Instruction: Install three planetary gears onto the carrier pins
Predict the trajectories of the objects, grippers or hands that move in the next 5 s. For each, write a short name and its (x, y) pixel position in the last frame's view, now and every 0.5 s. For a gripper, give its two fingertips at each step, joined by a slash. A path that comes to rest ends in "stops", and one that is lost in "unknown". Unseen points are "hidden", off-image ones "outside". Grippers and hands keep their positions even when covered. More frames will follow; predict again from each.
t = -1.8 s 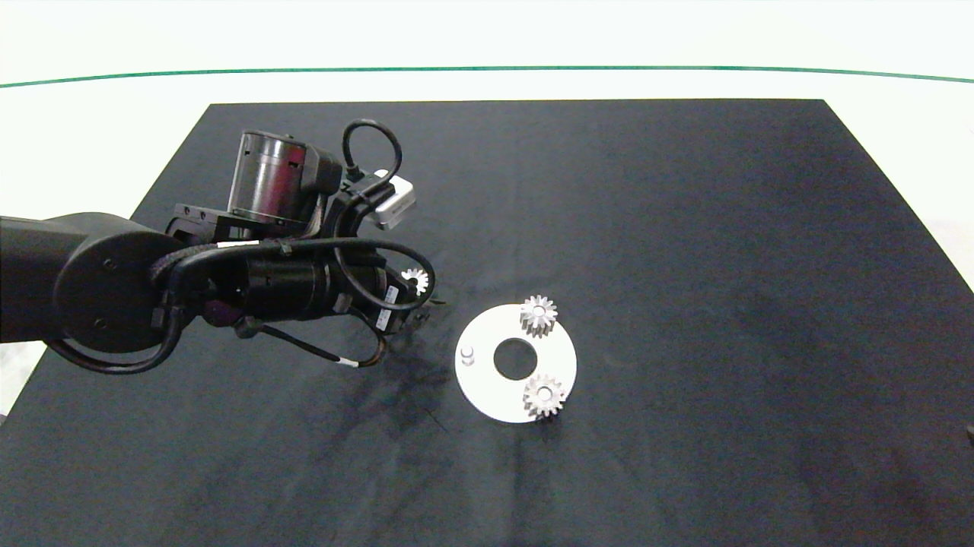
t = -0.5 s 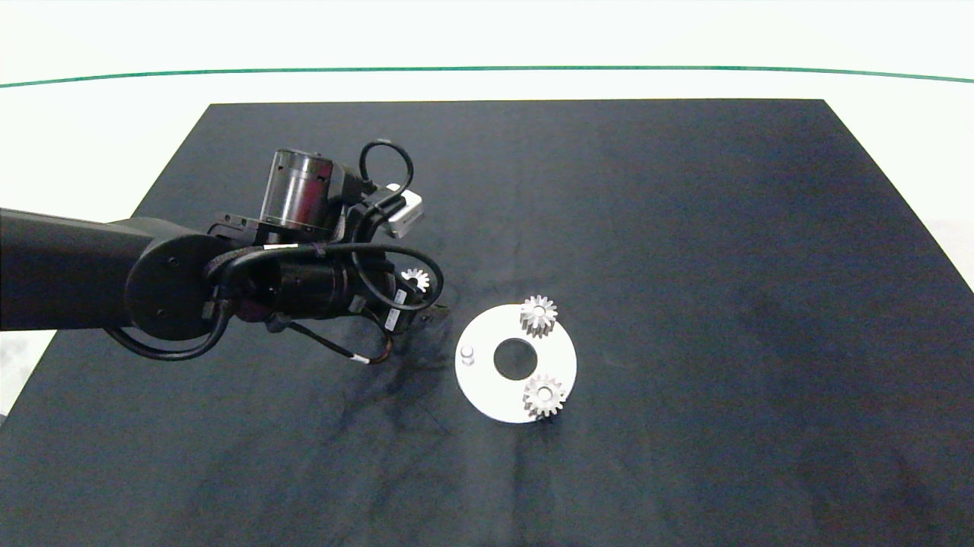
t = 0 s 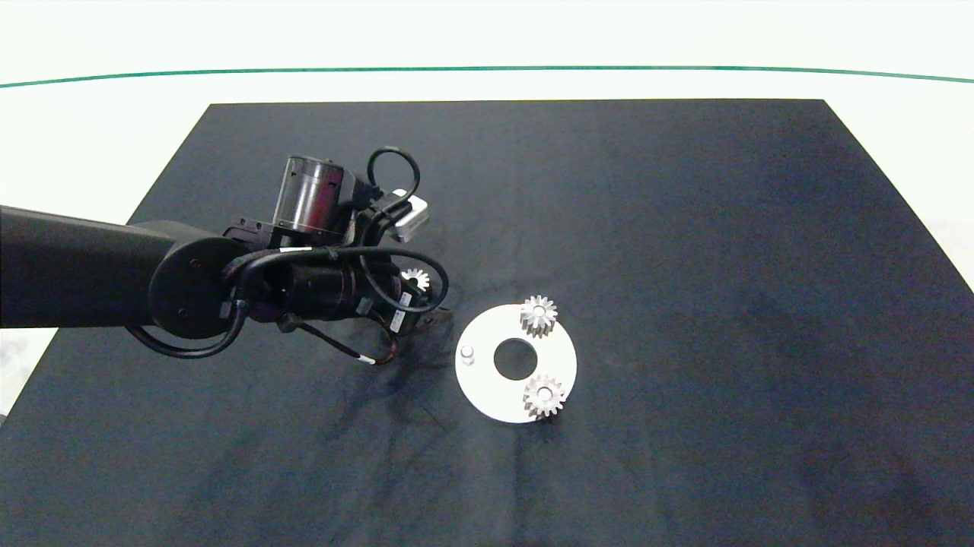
small white gear: (414, 283) (414, 283) (414, 283) (414, 283) (414, 283) (414, 283) (409, 283) (392, 288) (386, 307) (403, 327) (419, 331)
robot's left gripper: (395, 273)/(448, 312) (401, 273)/(446, 305) (405, 276)/(441, 302) (408, 281)/(435, 301) (410, 282)/(429, 296) (414, 286)/(424, 294) (411, 296)/(414, 298) (394, 288)/(395, 290) (390, 311)/(392, 313) (406, 336)/(408, 339) (424, 345)/(426, 348)

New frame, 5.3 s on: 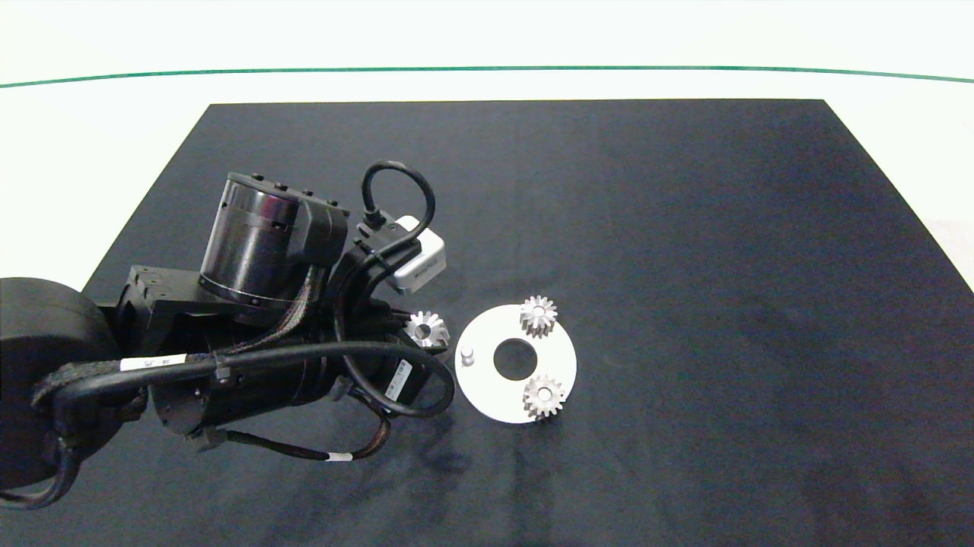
small white gear: (426, 331) (444, 334) (466, 337) (484, 341) (487, 345) (482, 345) (477, 346) (472, 346) stops
robot's left gripper: (431, 337)/(434, 339) (447, 347)/(449, 349) (470, 343)/(472, 345) (491, 347)/(493, 350) (490, 351)/(492, 354) (478, 348)/(480, 350) (473, 350)/(475, 352) stops

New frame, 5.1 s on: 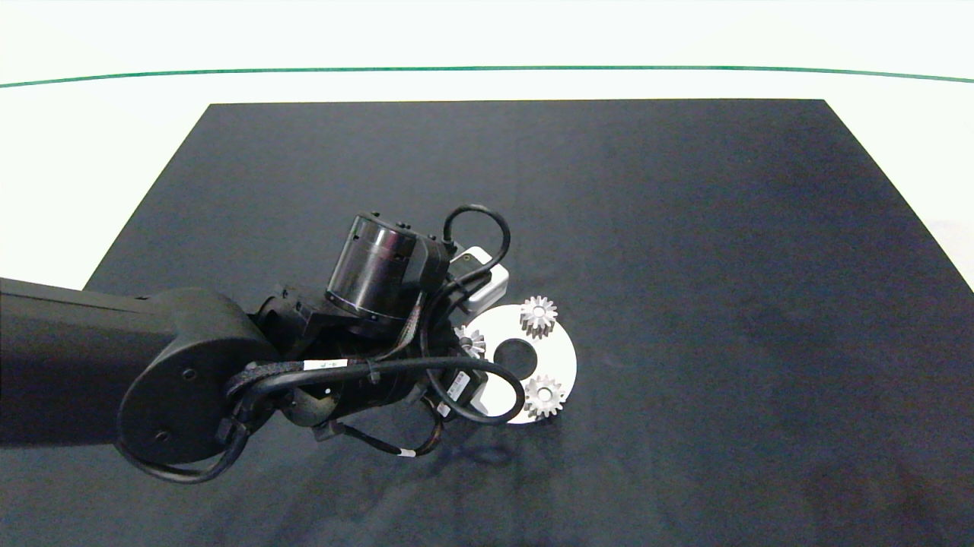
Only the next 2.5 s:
robot's left gripper: (469, 349)/(471, 351) (470, 351)/(472, 353) (443, 323)/(501, 387) (441, 322)/(500, 387) (400, 319)/(462, 383) (334, 309)/(404, 368)

